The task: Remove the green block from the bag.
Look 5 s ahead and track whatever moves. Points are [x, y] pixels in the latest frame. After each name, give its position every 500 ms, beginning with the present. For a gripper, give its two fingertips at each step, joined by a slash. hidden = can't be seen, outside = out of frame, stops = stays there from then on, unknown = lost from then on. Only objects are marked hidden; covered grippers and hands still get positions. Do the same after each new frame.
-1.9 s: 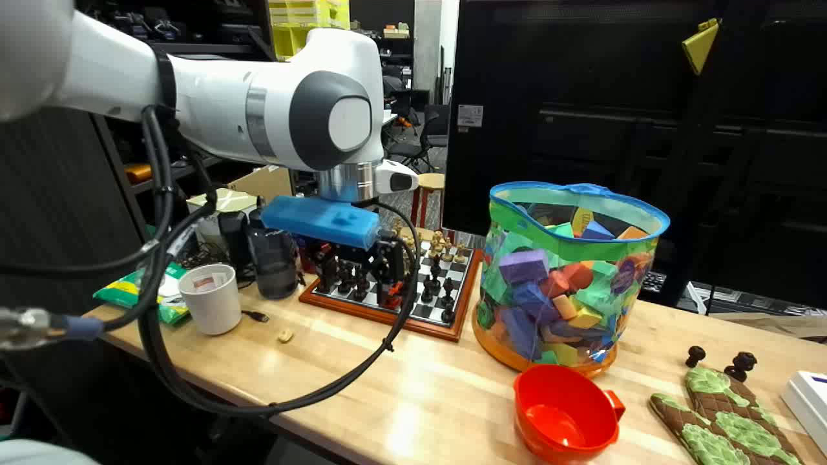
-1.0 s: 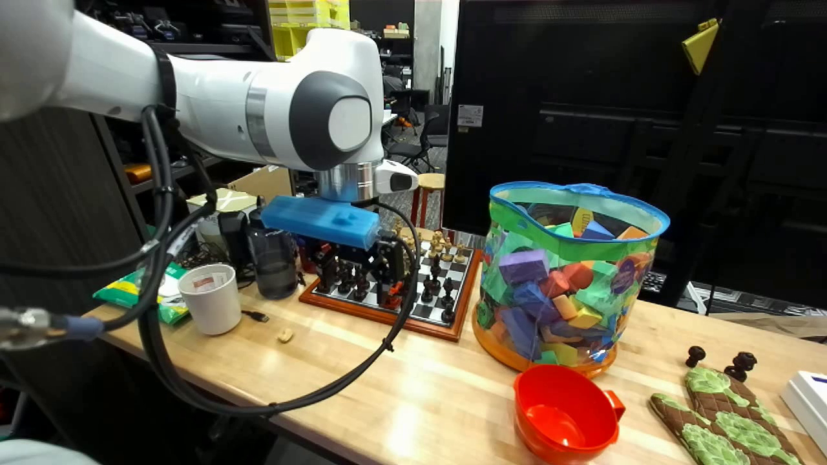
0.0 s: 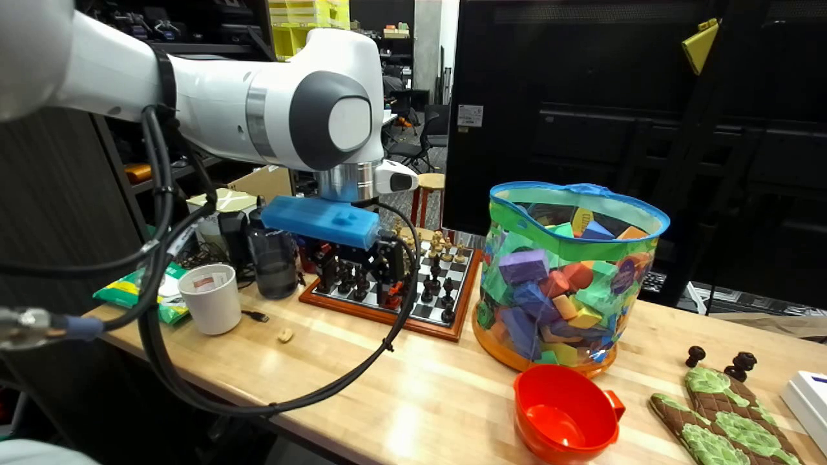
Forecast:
black robot gripper: [329, 288]/[386, 300] [329, 288]/[386, 300] [329, 288]/[386, 300] [329, 288]/[386, 300] [332, 286]/[386, 299] [335, 283]/[386, 297] [338, 281]/[385, 296] [346, 283]/[386, 298] [349, 299]/[384, 314] [354, 302]/[392, 317] [358, 298]/[401, 312]

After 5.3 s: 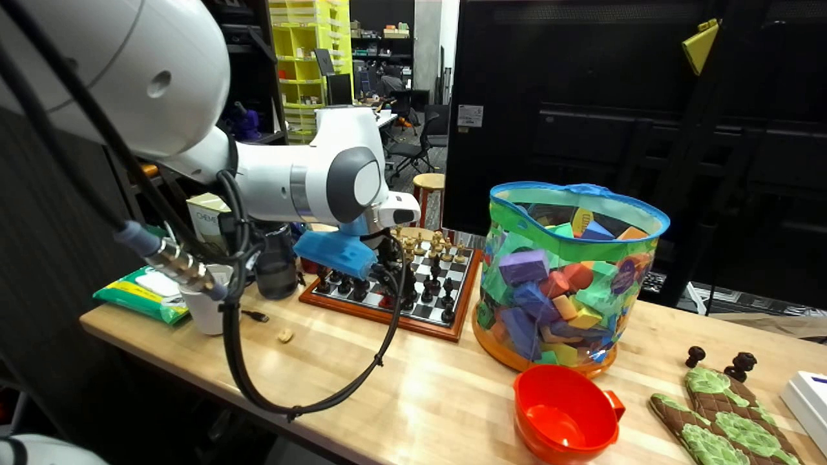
black robot gripper: [360, 296]/[406, 309] [377, 276]/[423, 286] [397, 248]/[435, 258] [425, 224]/[455, 234] [454, 200]/[474, 209] [491, 188]/[506, 196] [503, 185]/[516, 194] stops

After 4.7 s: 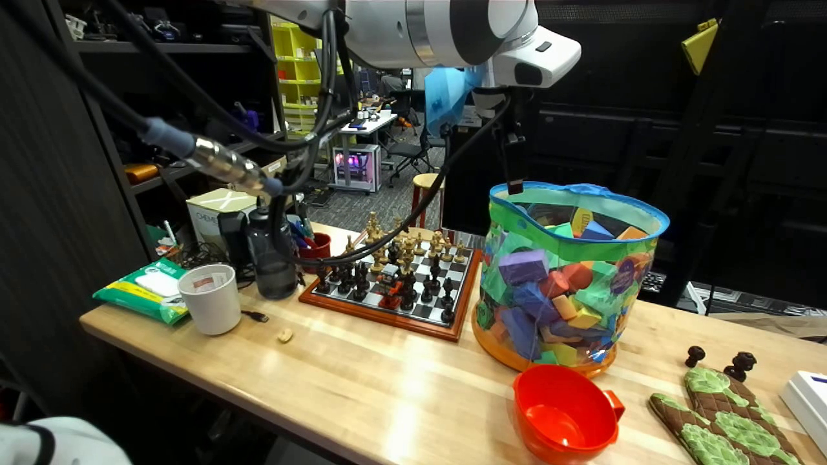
black robot gripper: [503, 185]/[516, 194] [503, 185]/[516, 194] [503, 185]/[516, 194] [503, 185]/[516, 194] [503, 187]/[516, 196] [515, 189]/[529, 198] [533, 190]/[549, 199] [551, 191]/[568, 200] [564, 190]/[584, 200] [567, 189]/[592, 199] [554, 192]/[587, 203]

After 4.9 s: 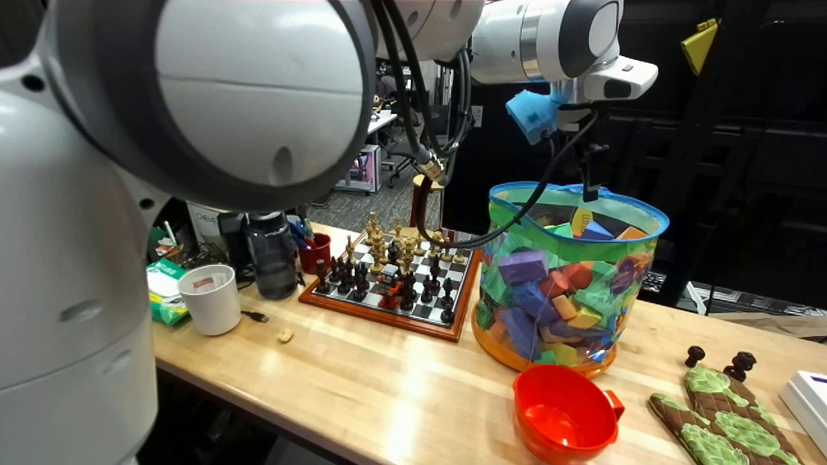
black robot gripper: [557, 190]/[589, 200] [546, 199]/[581, 210] [535, 208]/[573, 220] [523, 216]/[564, 229] [515, 225]/[560, 238] [515, 228]/[564, 240] [523, 224]/[568, 237] [528, 227]/[562, 237] [532, 231]/[552, 238] [533, 226]/[550, 231] [532, 217]/[549, 222]

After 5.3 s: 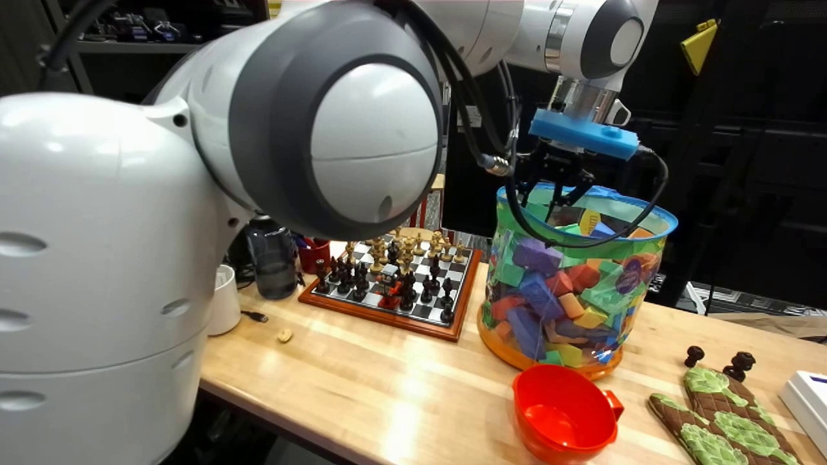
green foam arch block: [531, 230] [543, 206] [560, 189] [567, 183] [568, 181] [577, 180] [595, 171] [612, 159] [645, 146] [694, 156] [745, 174]
black robot gripper: [531, 209]/[549, 216] [538, 186]/[560, 192] [557, 163]/[580, 169] [565, 155]/[587, 162] [568, 154]/[590, 160] [578, 151]/[603, 159] [597, 142]/[622, 151] [617, 131]/[640, 141] [653, 120]/[674, 130] [705, 133]/[723, 142] [747, 153]/[766, 165]

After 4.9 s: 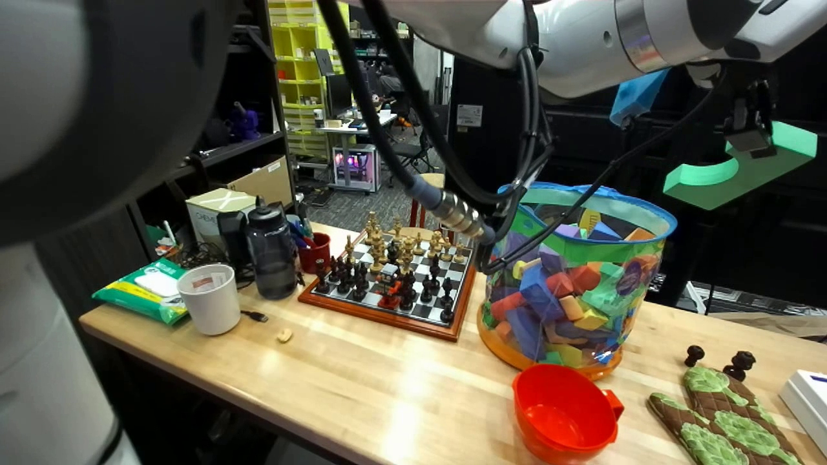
green foam arch block: [740, 168] [755, 212] [735, 257] [729, 292] [718, 319] [696, 380] [681, 425] stops
black robot gripper: [746, 147]/[762, 158] [746, 193]/[772, 209] [722, 241]/[745, 257] [715, 279]/[736, 293] [704, 302]/[728, 314] [704, 310]/[749, 300] [707, 302]/[769, 274] [721, 260]/[781, 223] [733, 195]/[787, 146] [705, 146]/[745, 113] [652, 112]/[675, 112]

